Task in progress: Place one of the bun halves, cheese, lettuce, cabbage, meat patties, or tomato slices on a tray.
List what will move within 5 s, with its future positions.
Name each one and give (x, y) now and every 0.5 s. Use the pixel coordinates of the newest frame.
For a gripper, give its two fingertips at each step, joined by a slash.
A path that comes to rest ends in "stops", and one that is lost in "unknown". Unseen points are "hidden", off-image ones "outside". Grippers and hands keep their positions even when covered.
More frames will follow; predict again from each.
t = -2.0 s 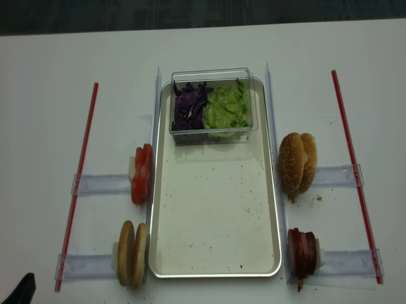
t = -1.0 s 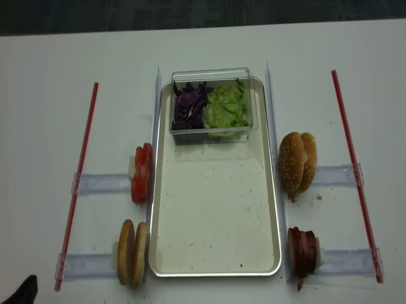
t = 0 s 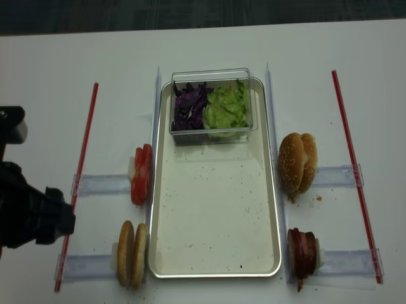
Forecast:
robot's left gripper: (10, 223)/(48, 222) (25, 228)/(60, 226) (28, 228)/(63, 227) (31, 231)/(66, 227) (49, 232)/(84, 228) (83, 223)/(120, 222) (104, 236)/(141, 238) (123, 254)/(161, 259) (128, 251)/(164, 255) (139, 246)/(172, 250) (137, 240)/(169, 246)

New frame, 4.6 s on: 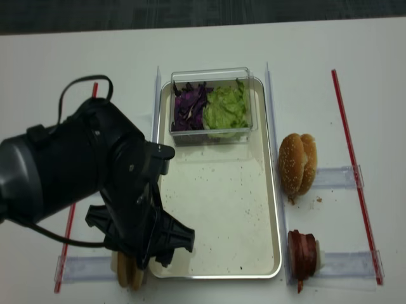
plain bun half: (140, 256) (140, 256) (140, 256) (140, 256) (140, 256) (140, 256) (139, 256) (135, 255) (134, 255) (133, 255) (142, 233)
robot's left gripper: (138, 245)/(170, 250) (137, 241)/(168, 246) (141, 239)/(169, 244) (135, 233)/(162, 237) (136, 233)/(161, 237) (137, 238)/(160, 243) (140, 238)/(154, 241) (135, 237)/(140, 238) (134, 237)/(139, 238) (133, 236)/(138, 237) (144, 212)/(148, 213)

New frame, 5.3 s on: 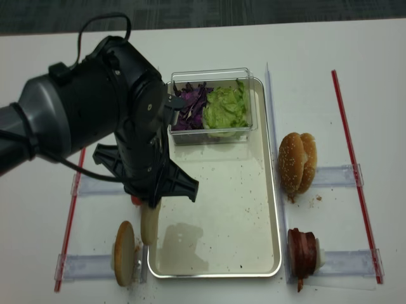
plain bun half: (151, 214) (173, 222) (190, 220) (200, 204) (209, 188) (212, 185) (212, 192) (209, 197) (213, 203) (209, 210) (209, 211)
robot's left gripper: (153, 195)/(158, 196) (169, 206)/(173, 207) (215, 192)/(219, 192) (220, 154)/(223, 153) (228, 164)/(230, 163) (228, 172)/(230, 171) (228, 180)/(230, 179) (225, 184)/(227, 183) (230, 189)/(231, 188) (226, 195)/(227, 195) (225, 196)/(226, 195)

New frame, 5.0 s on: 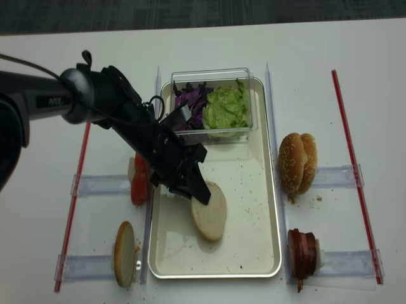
plain bun half: (209, 211) (208, 212) (209, 211) (214, 218) stops
robot's left gripper: (225, 196)/(226, 195) (220, 197)/(231, 194) (221, 186)/(234, 182) (213, 188)/(227, 185) (213, 188)/(227, 185) (203, 161)/(218, 160) (165, 119)/(182, 121) (120, 108)/(149, 113) (107, 106)/(140, 112) (83, 101)/(116, 107) (40, 99)/(73, 101)

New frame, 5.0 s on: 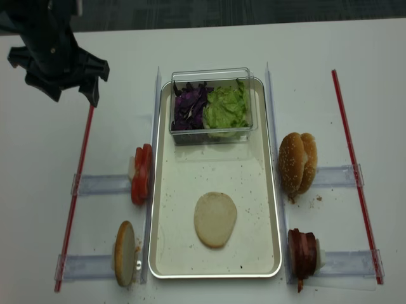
robot's left gripper: (37, 99)/(71, 101) (37, 93)/(70, 96) (8, 61)/(47, 65) outside/(28, 124) outside/(17, 199) outside/(5, 252) outside/(17, 283) outside/(16, 284) outside/(14, 286) outside/(9, 284) outside/(6, 283)

